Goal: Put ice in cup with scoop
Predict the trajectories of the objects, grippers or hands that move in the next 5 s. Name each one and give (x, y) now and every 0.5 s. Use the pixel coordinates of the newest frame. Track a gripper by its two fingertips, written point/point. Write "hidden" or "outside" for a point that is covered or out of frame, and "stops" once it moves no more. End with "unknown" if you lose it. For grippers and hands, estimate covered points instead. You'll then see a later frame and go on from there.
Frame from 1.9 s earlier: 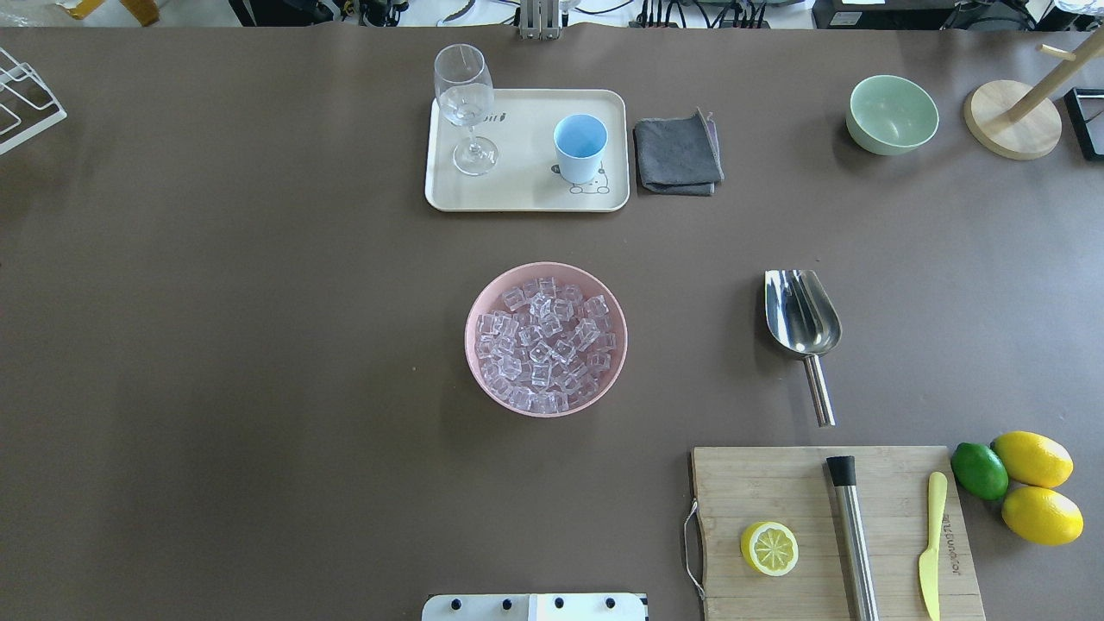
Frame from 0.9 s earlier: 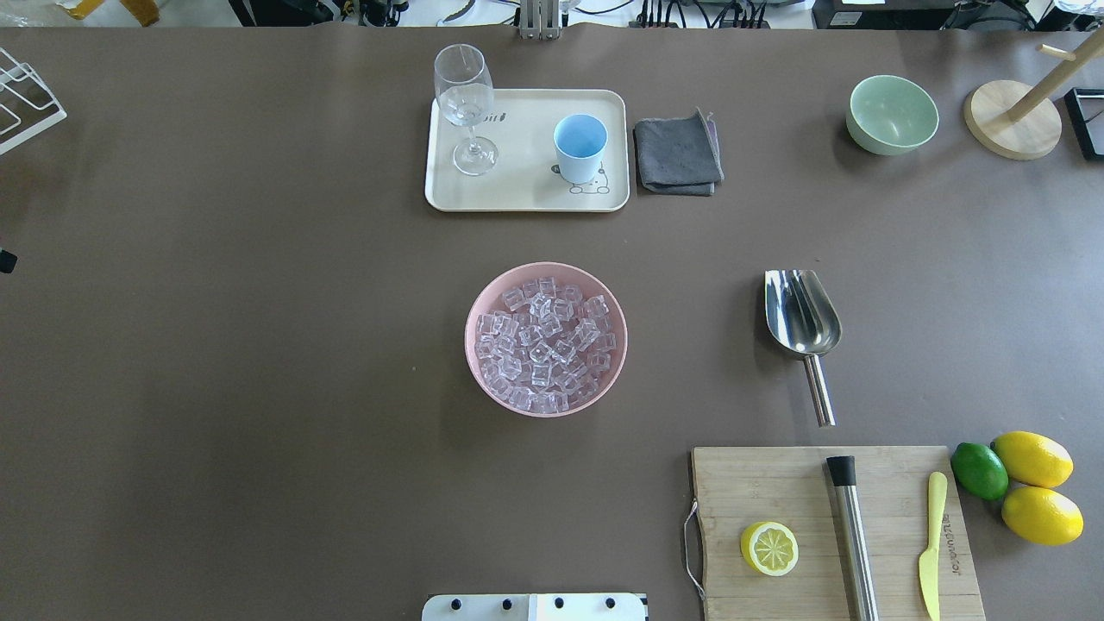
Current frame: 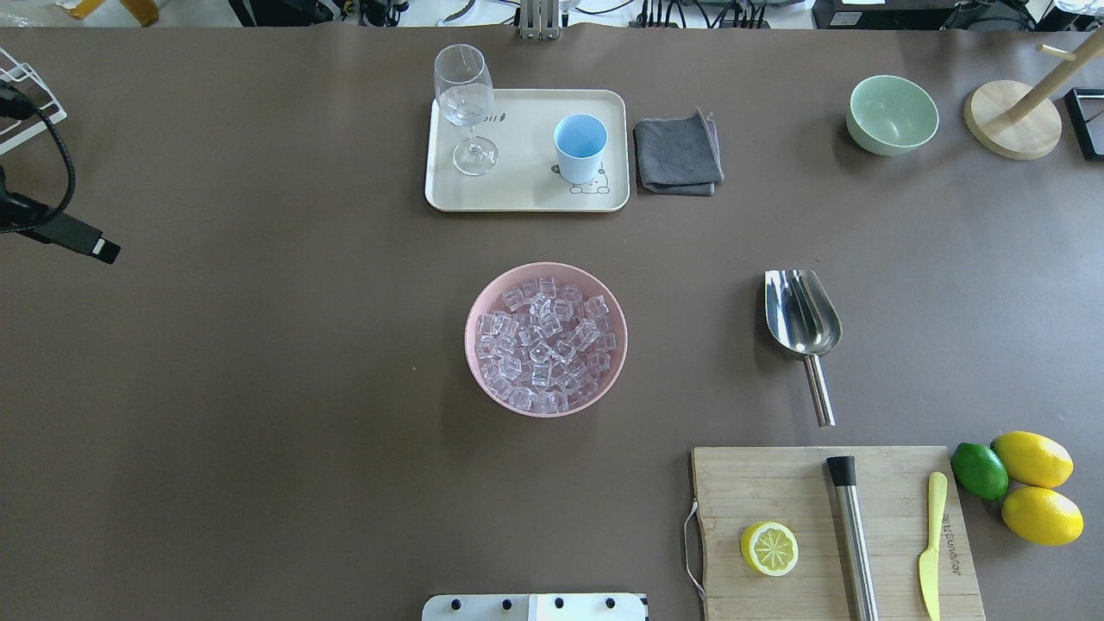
metal scoop: (806, 333) (806, 333) (806, 333) (806, 333) (806, 333) (806, 333) (806, 333) (806, 333) (807, 333) (807, 333) (827, 293)
robot's left gripper: (60, 236)/(114, 257) (127, 234)/(169, 267) (209, 279)/(235, 323) (289, 293)/(307, 343) (349, 302)/(366, 358) (355, 288)/(365, 350) (379, 285)/(388, 347) (397, 282)/(405, 344) (409, 284)/(415, 346) (430, 285)/(436, 347) (433, 289)/(436, 351)
robot's right gripper: outside (1022, 288)/(1091, 285) (890, 318)/(958, 314) (814, 373)/(883, 369) (801, 396)/(868, 393) (789, 399)/(853, 397) (783, 405)/(847, 404) (789, 409)/(833, 408) (804, 411)/(818, 411) (804, 412)/(819, 412) (826, 389)/(841, 387)

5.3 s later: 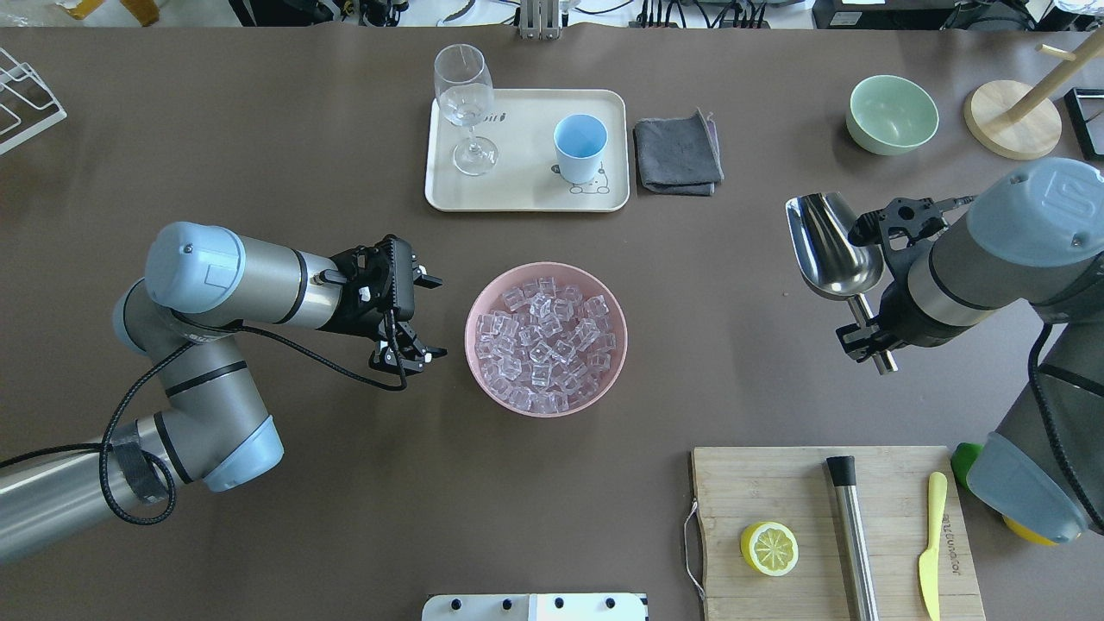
metal scoop: (840, 266) (857, 231) (831, 250) (780, 295) hidden hidden hidden hidden hidden (645, 342) (630, 351)
robot's left gripper: (432, 290)/(436, 352) (433, 289)/(436, 351) (428, 291)/(431, 354) (426, 289)/(429, 352) (422, 291)/(424, 354) (420, 291)/(422, 355) (419, 291)/(422, 354) (416, 292)/(419, 356) (407, 296)/(409, 360) (405, 296)/(407, 360) (398, 297)/(399, 363)
robot's right gripper: (854, 357)/(870, 353) (899, 314)/(913, 305) (901, 319)/(912, 306) (870, 358)/(879, 343) (854, 382)/(864, 365) (817, 392)/(827, 375) (790, 409)/(800, 391) (796, 404)/(806, 386) (788, 405)/(798, 387) (732, 393)/(743, 375) (719, 419)/(729, 401)

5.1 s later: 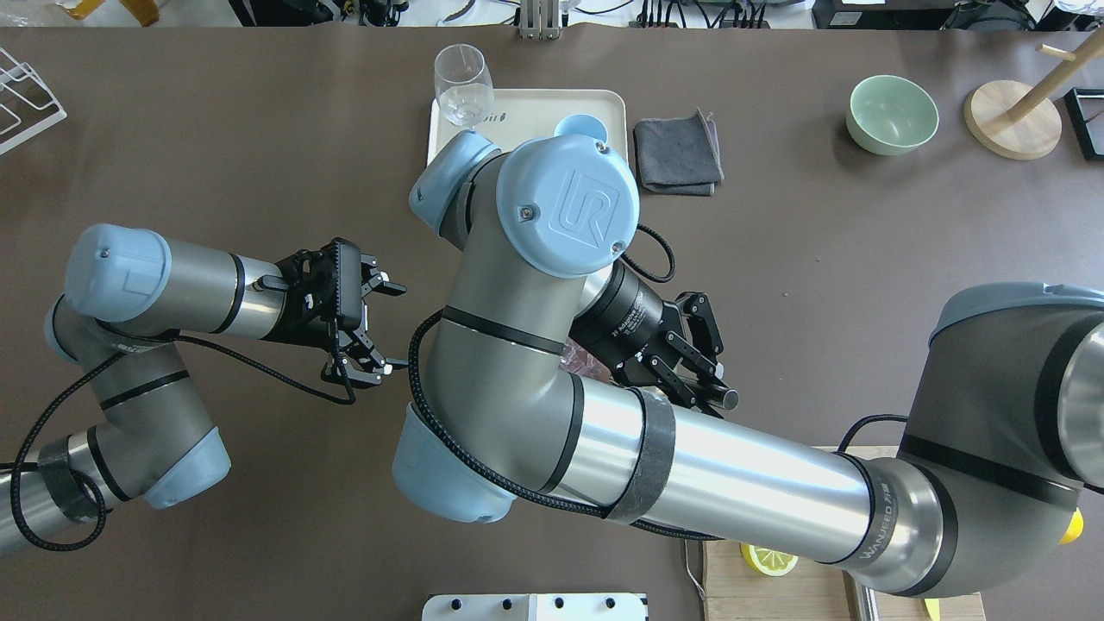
metal scoop: (628, 352) (618, 348) (611, 348) (606, 348) (602, 348) stops
pink bowl of ice: (547, 340) (547, 339) (550, 338) (553, 337) (557, 335) stops
robot's left gripper: (398, 296)/(399, 362) (414, 310)/(415, 376) (431, 350)/(431, 416) (431, 355)/(431, 421) (431, 353)/(436, 417) (440, 348)/(445, 411) (440, 345)/(445, 408) (436, 339)/(442, 402) (441, 334)/(447, 397) (454, 332)/(460, 395) (453, 329)/(460, 392)
robot's right gripper: (718, 419)/(728, 401) (708, 408)/(718, 391) (700, 411)/(709, 394) (690, 412)/(699, 396) (680, 410)/(688, 394) (672, 405)/(680, 390) (686, 404)/(692, 389) stops

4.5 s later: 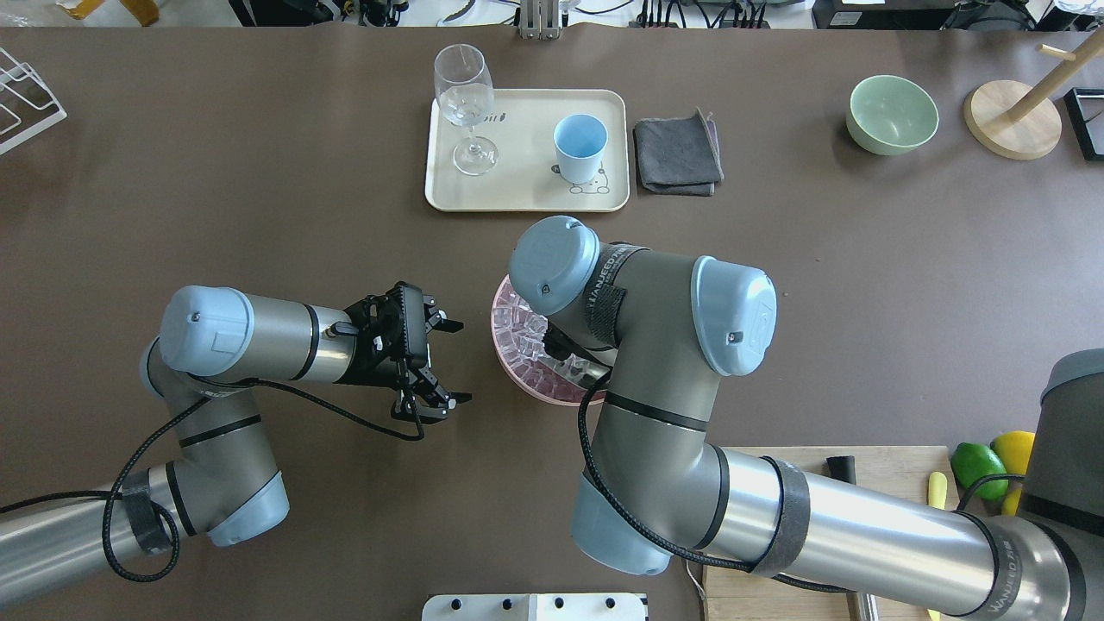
metal scoop: (597, 352) (596, 352) (595, 352) (591, 347) (590, 333) (608, 323) (633, 315) (656, 308) (652, 292) (625, 238) (599, 192)
clear ice cubes: (549, 333) (548, 332) (547, 331) (547, 322) (555, 311) (582, 308) (615, 307) (646, 306) (643, 283) (615, 225) hidden
robot's left gripper: (454, 332)/(460, 395) (453, 329)/(460, 392) (452, 329)/(459, 392) (448, 326)/(455, 389) (433, 320)/(440, 384) (346, 314)/(346, 375) (245, 312)/(242, 369) (123, 321)/(130, 371) outside/(28, 326) outside outside
robot's right gripper: (686, 402)/(693, 387) (683, 403)/(689, 388) (675, 397)/(682, 382) (678, 399)/(685, 384) (675, 399)/(684, 384) (675, 396)/(687, 383) (677, 393)/(693, 387) (677, 412)/(694, 407) (669, 400)/(687, 397) (630, 336)/(647, 335) (594, 272)/(611, 273)

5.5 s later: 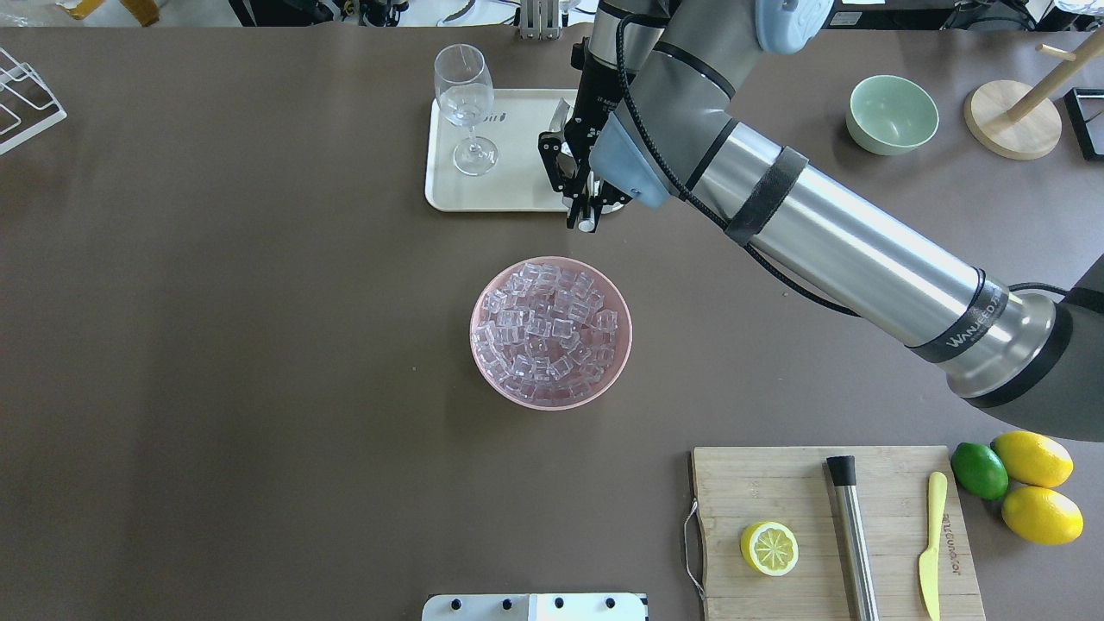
metal scoop: (580, 159) (573, 153) (574, 151) (578, 154) (581, 160) (581, 163) (581, 165) (584, 167) (599, 173) (646, 195) (721, 261)
robot's right gripper: (571, 227)/(587, 230) (551, 221)/(568, 226) (551, 211)/(567, 217) (557, 216)/(573, 222) (560, 223)/(576, 229) (556, 227)/(572, 234) (557, 228)/(572, 236) (558, 229)/(573, 236) (575, 239)/(591, 246) (643, 282)/(660, 284) (725, 356)/(741, 356)

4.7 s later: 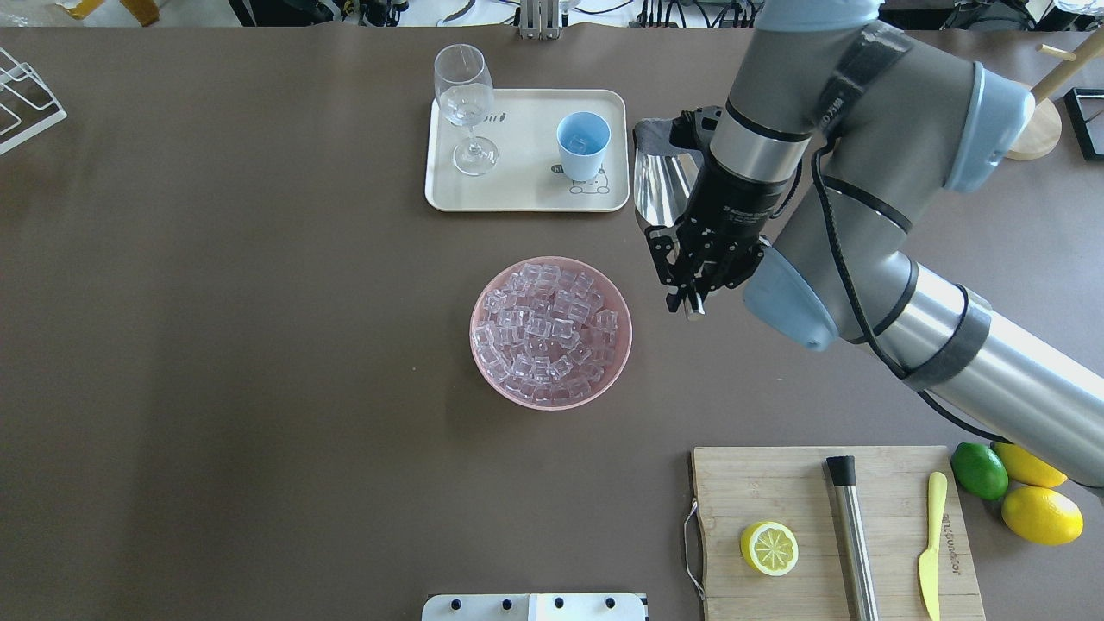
metal scoop: (671, 217) (744, 281) (787, 307) (799, 315) (805, 319) (802, 322) (798, 326) stops
robot's right gripper: (673, 311)/(690, 311) (744, 371)/(760, 371) (789, 396)/(804, 395) (801, 399)/(816, 400) (794, 403)/(808, 404) (793, 406)/(807, 407) (790, 407)/(810, 407) (770, 401)/(830, 403) (767, 399)/(830, 401) (776, 371)/(840, 374) (816, 329)/(880, 321)

